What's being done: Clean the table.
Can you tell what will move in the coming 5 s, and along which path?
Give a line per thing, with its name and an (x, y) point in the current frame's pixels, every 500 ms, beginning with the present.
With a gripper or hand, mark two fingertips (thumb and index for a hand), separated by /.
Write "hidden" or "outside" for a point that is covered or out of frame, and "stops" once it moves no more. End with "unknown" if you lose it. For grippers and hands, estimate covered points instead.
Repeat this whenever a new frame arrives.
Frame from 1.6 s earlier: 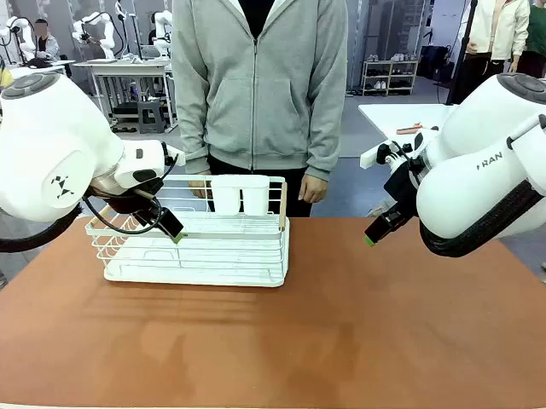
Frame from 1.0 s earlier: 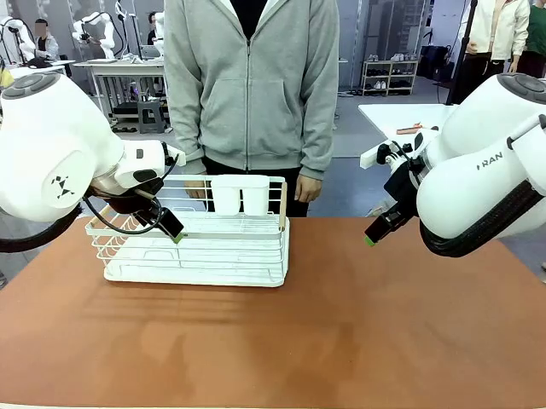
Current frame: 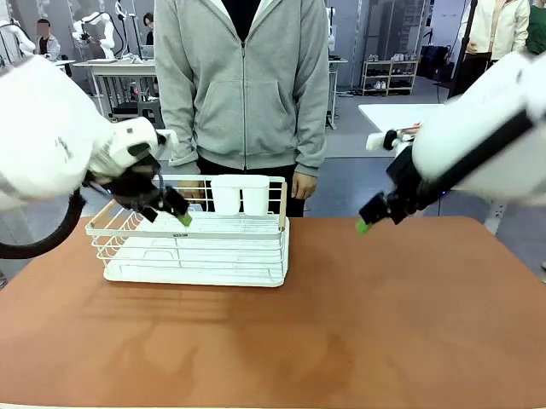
pink lint roller: (420, 129) (420, 129) (420, 129) (420, 129) (420, 129) (420, 129) (420, 129) (420, 129) (420, 129) (424, 121) (412, 73)
hand on the left: (203, 197)/(199, 204) (207, 197)/(203, 204) (210, 197)/(207, 204) (212, 198)/(208, 205) (212, 199)/(208, 207) (234, 196)/(231, 204) (261, 191)/(259, 200) (289, 187)/(287, 197) (321, 178)/(315, 187) (313, 179)/(307, 187) (288, 179)/(282, 187)
hand on the right: (293, 195)/(299, 199) (298, 196)/(304, 199) (302, 197)/(308, 200) (302, 196)/(308, 200) (301, 194)/(307, 197) (327, 173)/(334, 175) (359, 147)/(367, 148) (392, 121)/(400, 120) (404, 127)/(415, 128) (415, 119)/(419, 123) (399, 72)/(409, 81)
robot's left gripper: (187, 224)/(156, 218) (97, 117)/(88, 153) outside/(8, 161) outside outside stops
robot's right gripper: (394, 220)/(362, 227) (440, 183)/(413, 159) (499, 170)/(486, 128) outside (539, 177)/outside (544, 177)/outside stops

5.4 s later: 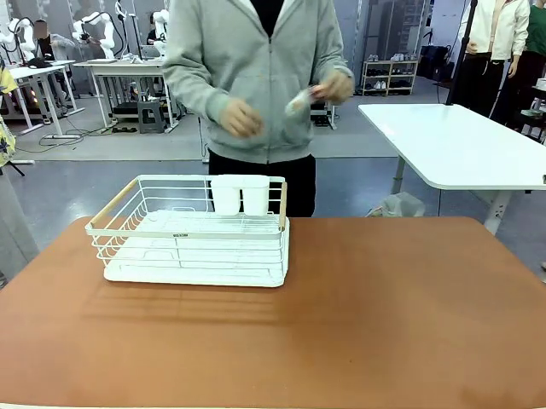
pink lint roller: (309, 97) (224, 117) (229, 123) (174, 137) (152, 145) (150, 147) (147, 150) (143, 151) (139, 151) (135, 151) (133, 152)
hand on the left: (259, 119)/(258, 132) (234, 107)/(238, 120) (228, 112)/(225, 124) (171, 129)/(164, 138) (147, 137)/(139, 145) (145, 140)/(136, 147) (141, 143)/(132, 149) (137, 144)/(127, 151) (134, 144)/(124, 150) stops
hand on the right: (318, 88)/(317, 95) (242, 95)/(243, 106) (236, 91)/(234, 109) (320, 168)/(321, 178) (350, 205)/(351, 211) (348, 209)/(348, 215) (343, 209)/(342, 215) (319, 208)/(320, 215) stops
robot's left gripper: outside outside outside outside outside outside outside outside (30, 103)/(18, 152) (81, 119)/(63, 164) (108, 129)/(90, 171)

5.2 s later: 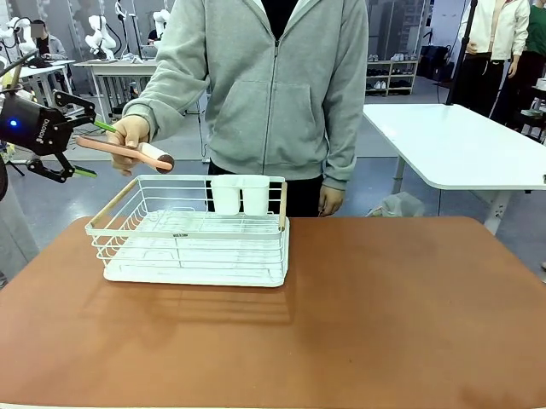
white wire dish rack: (193, 232) (193, 232) (193, 232) (193, 232) (193, 232) (193, 232) (193, 232) (193, 232) (206, 222) (239, 199) (273, 175)
hand on the left: (131, 146)/(122, 152) (130, 147)/(121, 152) (127, 145)/(118, 151) (128, 142)/(118, 149) (139, 147)/(129, 157) (187, 163)/(179, 172) (193, 178)/(185, 187) (158, 190)/(147, 204) (149, 189)/(137, 207) (179, 169)/(167, 189) (209, 148)/(197, 170)
hand on the right: (321, 210)/(322, 216) (321, 210)/(322, 216) (320, 210)/(322, 216) (319, 209)/(320, 216) (316, 209)/(317, 216) (311, 210)/(313, 216) (304, 211)/(305, 221) (299, 212)/(296, 228) (305, 203)/(300, 222) (329, 177)/(323, 196) (353, 152)/(346, 171)
robot's left gripper: (114, 133)/(96, 173) (117, 141)/(104, 170) (114, 139)/(109, 154) (113, 142)/(112, 145) stops

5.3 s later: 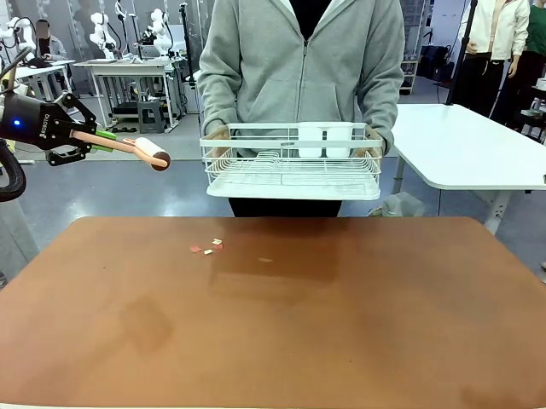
pink lint roller: (130, 148) (124, 150) (118, 151) (123, 180) (129, 198) (135, 205) (150, 224) (162, 234) (170, 235) (187, 236) (220, 236)
white wire dish rack: (293, 161) (272, 156) (251, 150) (247, 148) (261, 147) (271, 147) (271, 147) (270, 148) stops
red and white paper scraps: (208, 247) (208, 247) (208, 247) (208, 247) (208, 247) (208, 247) (208, 247) (208, 247) (208, 247) (211, 247) (229, 244)
hand on the left: (227, 135)/(215, 159) (210, 132)/(198, 155) (192, 129)/(182, 152) (190, 130)/(180, 152) (204, 131)/(193, 152) (212, 131)/(202, 151) stops
hand on the right: (368, 136)/(360, 156) (343, 134)/(340, 154) (319, 132)/(321, 153) (312, 130)/(317, 152) (323, 130)/(329, 149) (331, 130)/(336, 149) (331, 130)/(337, 149) (330, 132)/(336, 150) stops
robot's left gripper: (114, 139)/(111, 148) (114, 139)/(111, 148) (109, 136)/(104, 144) (107, 171)/(102, 175) (121, 178)/(116, 182) (122, 182)/(117, 186) (143, 211)/(137, 214) (153, 219)/(147, 222) (162, 220)/(156, 223) (180, 220)/(174, 223) (212, 220)/(206, 223)

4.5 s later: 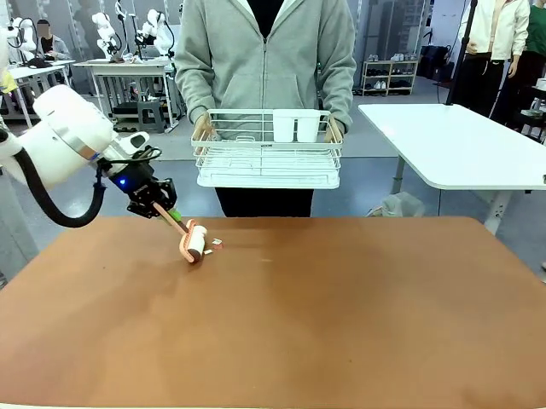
pink lint roller: (187, 236) (220, 236) (243, 229) (213, 207) (183, 185) (56, 161) (39, 168) stops
white wire dish rack: (268, 149) (268, 151) (266, 153) (269, 152) (271, 152) (275, 151) (280, 150) (285, 155) (278, 183) (271, 210) (267, 229)
red and white paper scraps: (211, 247) (229, 244) (255, 232) (228, 215) (201, 199) (77, 175) (60, 181) stops
hand on the left: (211, 131)/(199, 152) (211, 133)/(199, 153) (210, 135)/(199, 155) (212, 134)/(201, 155) (215, 133)/(204, 154) (219, 133)/(206, 154) (224, 132)/(212, 153) (228, 135)/(216, 157) (214, 160)/(201, 180) (200, 185)/(187, 203) (190, 200)/(178, 218)
hand on the right: (328, 133)/(334, 151) (327, 135)/(333, 153) (325, 137)/(331, 154) (327, 136)/(332, 153) (329, 135)/(334, 153) (333, 135)/(336, 153) (341, 135)/(343, 153) (349, 139)/(352, 157) (349, 160)/(354, 178) (348, 181)/(357, 199) (347, 195)/(357, 212)
robot's left gripper: (180, 220)/(174, 223) (212, 220)/(206, 223) (237, 213)/(230, 217) (229, 188)/(223, 191) (191, 169)/(184, 172) (42, 140)/(32, 139) (38, 148)/(29, 148) stops

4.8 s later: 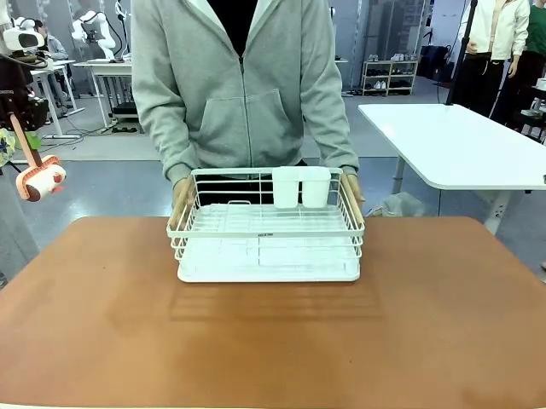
pink lint roller: (37, 168) (37, 168) (37, 168) (37, 168) (37, 168) (38, 169) (61, 172) (86, 177) (98, 187) (101, 213) (104, 229)
red and white paper scraps: (57, 181) (57, 181) (57, 181) (57, 181) (57, 181) (55, 183) (61, 185) (75, 188) (87, 197) (90, 222) (93, 238)
hand on the left: (191, 200)/(178, 217) (189, 200)/(178, 218) (213, 196)/(208, 207) (232, 196)/(228, 204) (238, 196)/(233, 204) (231, 194)/(225, 202) (215, 195)/(210, 203) (212, 195)/(208, 202) (218, 193)/(214, 200) (223, 193)/(218, 201) (226, 193)/(221, 201)
hand on the right: (348, 194)/(358, 211) (345, 196)/(356, 213) (345, 195)/(350, 204) (347, 197)/(350, 204) (346, 196)/(350, 203) (326, 192)/(329, 198) (305, 188)/(308, 195) (301, 187)/(305, 194) (306, 188)/(310, 194) (315, 189)/(319, 195) (319, 189)/(322, 196)
robot's left gripper: (35, 147)/(26, 147) (35, 147)/(26, 147) (35, 147)/(26, 147) (35, 147)/(26, 147) (35, 147)/(26, 147) (37, 150)/(27, 149) (54, 152)/(45, 154) (86, 152)/(81, 156) (91, 171)/(86, 175) (92, 198)/(88, 203) (96, 217)/(91, 222)

